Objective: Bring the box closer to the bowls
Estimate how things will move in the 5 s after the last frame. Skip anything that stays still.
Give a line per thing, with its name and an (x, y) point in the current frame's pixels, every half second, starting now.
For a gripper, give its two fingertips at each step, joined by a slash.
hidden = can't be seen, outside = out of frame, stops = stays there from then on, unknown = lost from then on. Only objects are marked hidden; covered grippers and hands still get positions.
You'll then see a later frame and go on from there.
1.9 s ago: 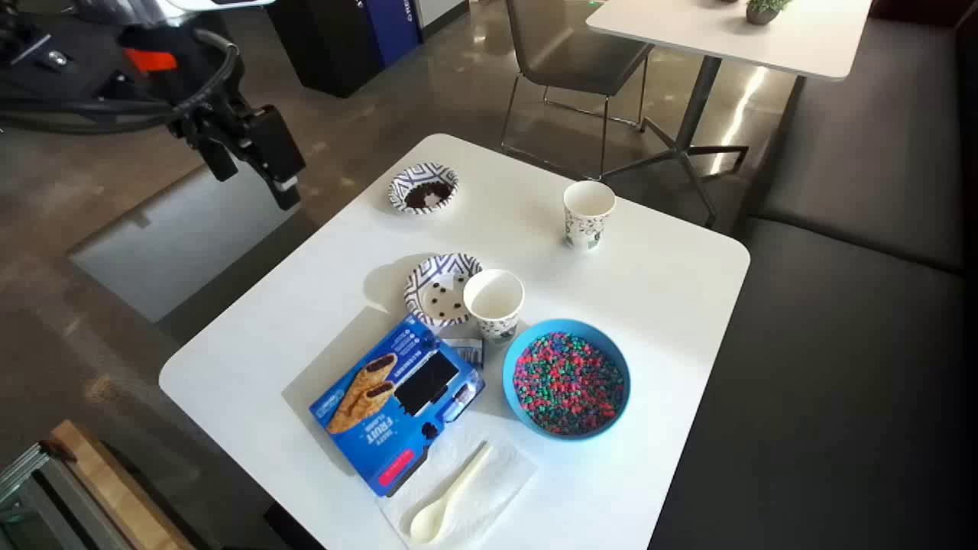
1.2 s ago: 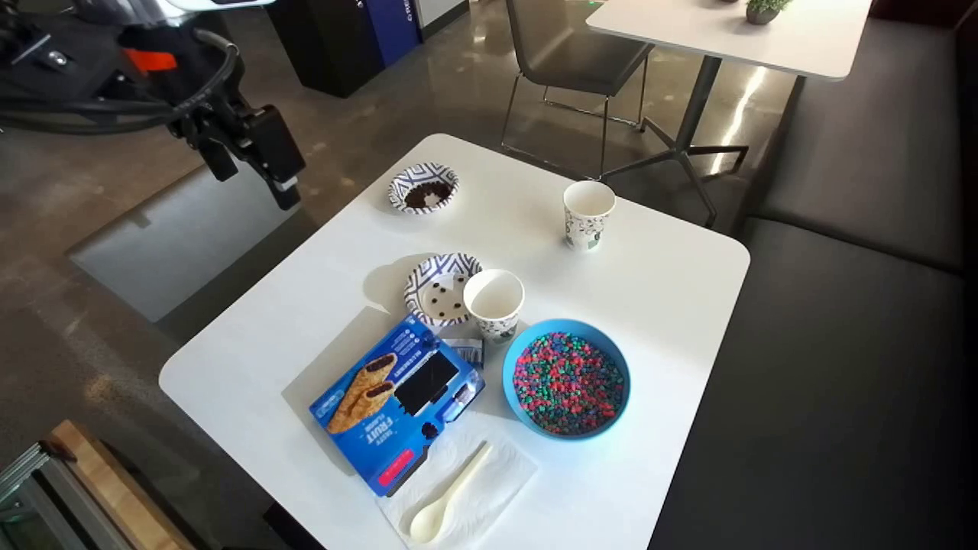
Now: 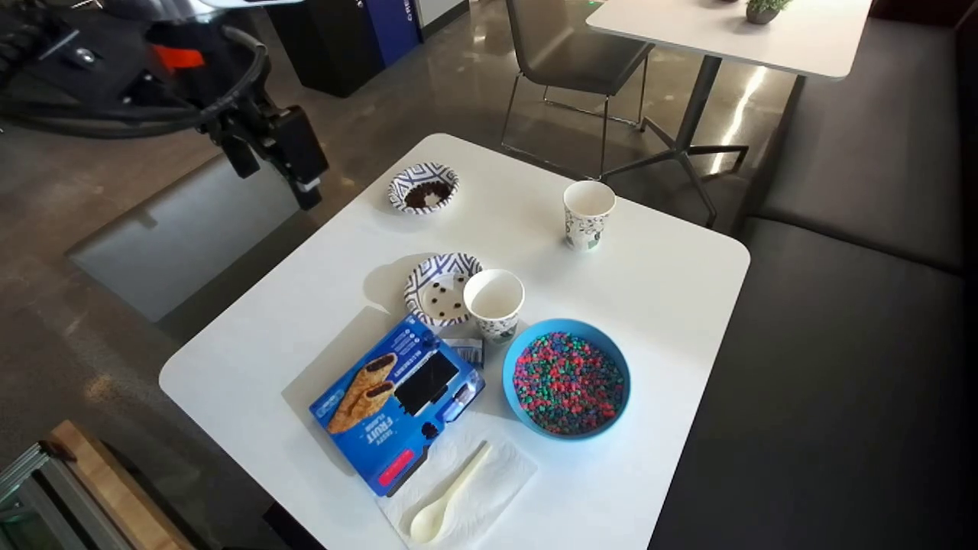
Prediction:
gripper: (315, 205)/(256, 177) (386, 241)/(323, 201) (457, 293)/(397, 255) (491, 332)/(434, 293) (495, 329)/(438, 290) (491, 410)/(442, 360) (445, 430)/(399, 381) (458, 415)/(409, 377) (467, 415)/(416, 387) (469, 411)/(421, 383) (474, 405)/(430, 372)

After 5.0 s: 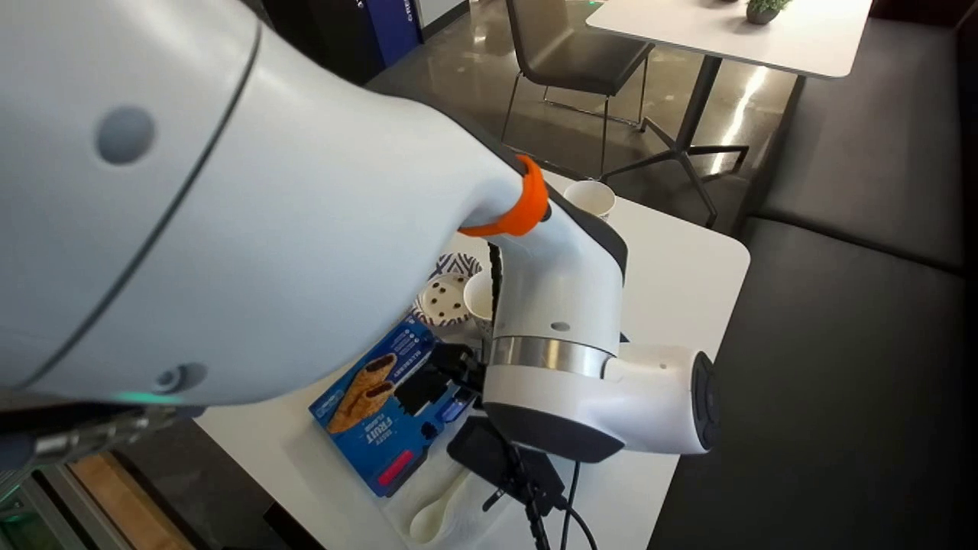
blue snack bar box: (397, 405) (397, 405) (391, 400) (380, 400) (368, 400) (331, 394) (294, 368) (259, 328) (274, 294) (291, 282) (305, 277)
gripper: (474, 405)/(430, 372) (469, 412)/(428, 377) (443, 408)/(418, 385) (430, 394)/(427, 392) (403, 385)/(402, 385) (355, 371)/(354, 371) (310, 347)/(309, 346) (270, 305)/(269, 304) (280, 265)/(280, 264) (291, 262)/(290, 261) (304, 250)/(304, 249)

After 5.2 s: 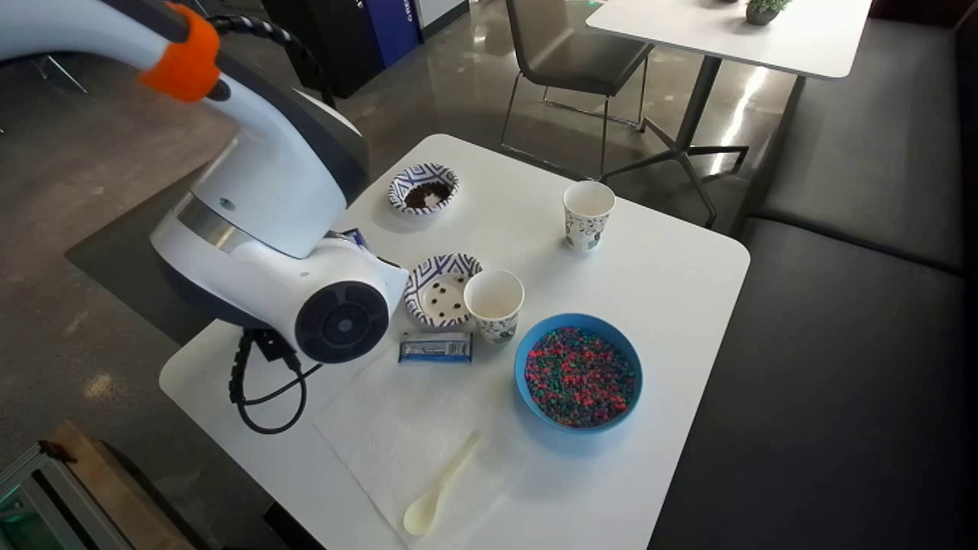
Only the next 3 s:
blue snack bar box: (310, 275) (325, 271) (337, 267) (345, 262) stops
gripper: (313, 243)/(313, 242) (319, 232)/(319, 231) (339, 229)/(339, 228) (351, 253)/(351, 253) (358, 280)/(352, 261) (369, 304)/(343, 261) (331, 306)/(289, 266)

